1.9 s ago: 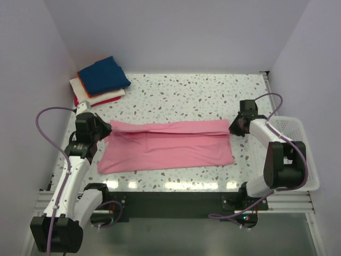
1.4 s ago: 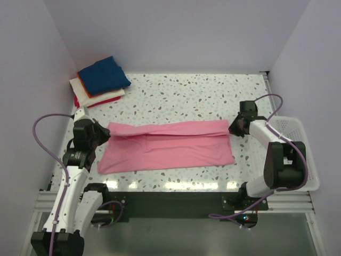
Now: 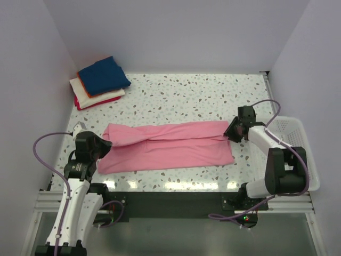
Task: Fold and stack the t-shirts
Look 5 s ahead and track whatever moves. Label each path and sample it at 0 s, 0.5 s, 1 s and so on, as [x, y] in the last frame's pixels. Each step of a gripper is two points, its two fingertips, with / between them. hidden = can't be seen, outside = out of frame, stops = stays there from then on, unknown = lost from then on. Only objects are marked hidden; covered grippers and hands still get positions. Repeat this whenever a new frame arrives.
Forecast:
robot's left gripper: [110, 143]/[110, 143] [110, 143]/[110, 143] [108, 142]/[108, 142] [108, 143]/[108, 143] [108, 143]/[108, 143] [108, 143]/[108, 143] [109, 143]/[109, 143] [109, 143]/[109, 143] [108, 144]/[108, 144] [107, 145]/[107, 145] [111, 150]/[111, 150]
robot's right gripper: [225, 135]/[228, 138] [224, 137]/[226, 138] [226, 137]/[226, 137] [215, 134]/[220, 137] [213, 137]/[217, 141] [213, 136]/[217, 140] [214, 135]/[217, 138] [215, 136]/[215, 136] [217, 133]/[217, 133] [218, 138]/[218, 138] [215, 138]/[218, 140]

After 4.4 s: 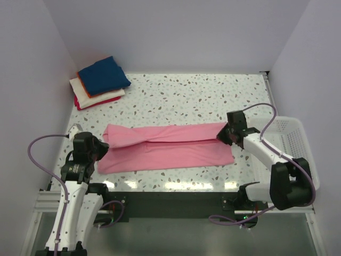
pink t-shirt: [167, 147] [167, 148] [167, 148] [167, 148] [167, 148] [172, 144] [179, 138] [179, 136] stops
robot's left gripper: [107, 145]/[107, 145] [111, 150]/[111, 150] [113, 152]/[114, 151] [109, 148]/[116, 141] [114, 147]/[119, 140] [120, 140]/[126, 134] [145, 107]/[153, 103] [171, 90]/[182, 88] [168, 85]/[179, 81] [160, 119]/[171, 115] [151, 161]/[164, 158]
robot's right gripper: [218, 137]/[218, 137] [215, 139]/[218, 141] [211, 134]/[214, 136] [203, 131]/[206, 132] [209, 139]/[212, 139] [213, 144]/[215, 145] [207, 161]/[209, 162] [170, 165]/[173, 165] [169, 152]/[173, 152] [196, 154]/[200, 155] [200, 174]/[205, 174]

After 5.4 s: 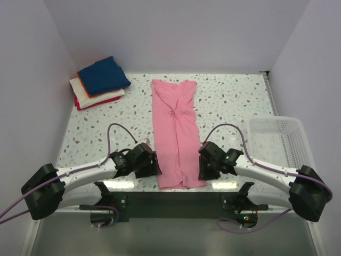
pink t-shirt: [178, 135] [178, 135] [176, 138] [175, 136] [174, 128] [174, 122] [174, 119] [174, 116] stops
robot's left gripper: [150, 175]/[161, 173] [156, 179]/[164, 178] [159, 185]/[159, 185] [155, 187]/[155, 187] [159, 159]/[159, 159] [160, 135]/[160, 135] [157, 126]/[157, 126] [156, 120]/[156, 120] [151, 117]/[157, 114] [159, 112]/[161, 111] [164, 118]/[164, 118]
robot's right gripper: [199, 179]/[204, 179] [201, 183]/[207, 183] [203, 185]/[204, 185] [203, 186]/[203, 186] [195, 162]/[195, 162] [190, 131]/[190, 131] [190, 122]/[190, 122] [191, 119]/[191, 119] [191, 112]/[196, 114] [186, 112]/[191, 113] [182, 114]/[186, 114]

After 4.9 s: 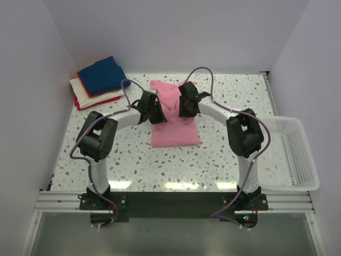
pink t-shirt: [174, 115] [175, 113] [175, 113] [175, 114] [174, 123] [174, 132] [173, 147] stops
robot's left gripper: [166, 120]/[166, 120] [158, 115]/[158, 115] [156, 112]/[158, 111] [171, 123]/[177, 122] [169, 134]/[175, 133] [169, 155]/[174, 155] [157, 163]/[165, 163] [157, 120]/[168, 118] [157, 117]/[167, 116] [154, 116]/[162, 115] [156, 116]/[161, 115]
robot's right gripper: [182, 116]/[186, 116] [185, 110]/[190, 111] [190, 105]/[195, 106] [189, 122]/[194, 122] [189, 134]/[196, 134] [186, 159]/[194, 158] [191, 152]/[204, 152] [196, 112]/[204, 114] [194, 110]/[200, 112] [189, 105]/[196, 106] [189, 111]/[196, 111]

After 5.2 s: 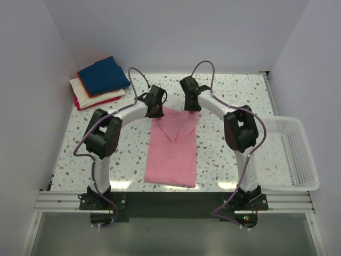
robot's left gripper: [157, 115]/[160, 115] [159, 115]/[160, 115] [156, 113]/[156, 113] [152, 118]/[152, 118] [150, 119]/[150, 119] [152, 121]/[152, 121] [152, 121]/[152, 121] [152, 121]/[152, 121] [153, 120]/[153, 120] [155, 115]/[158, 115] [159, 112]/[162, 111]
robot's right gripper: [190, 110]/[195, 110] [193, 111]/[193, 111] [192, 110]/[193, 110] [191, 109]/[194, 109] [188, 113]/[192, 113] [176, 122]/[181, 122] [171, 124]/[177, 123] [170, 127]/[176, 127] [176, 131]/[176, 131] [180, 132]/[180, 132] [185, 135]/[185, 135]

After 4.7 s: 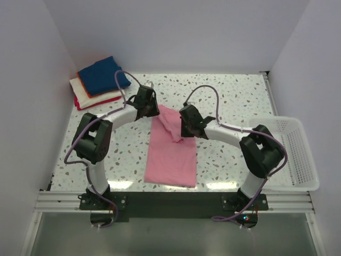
robot's left gripper: [157, 113]/[159, 112] [158, 114]/[163, 113] [158, 114]/[164, 113] [156, 117]/[161, 116] [156, 122]/[160, 121] [156, 120]/[161, 119] [155, 121]/[160, 120] [155, 121]/[160, 120] [157, 122]/[162, 121] [160, 122]/[166, 121] [167, 117]/[171, 116]
robot's right gripper: [183, 134]/[183, 134] [182, 135]/[187, 135] [174, 121]/[178, 121] [166, 135]/[170, 135] [171, 123]/[175, 123] [170, 117]/[174, 117] [167, 114]/[171, 114] [169, 116]/[170, 116] [173, 106]/[174, 107] [175, 110]/[182, 110] [181, 119]/[184, 119]

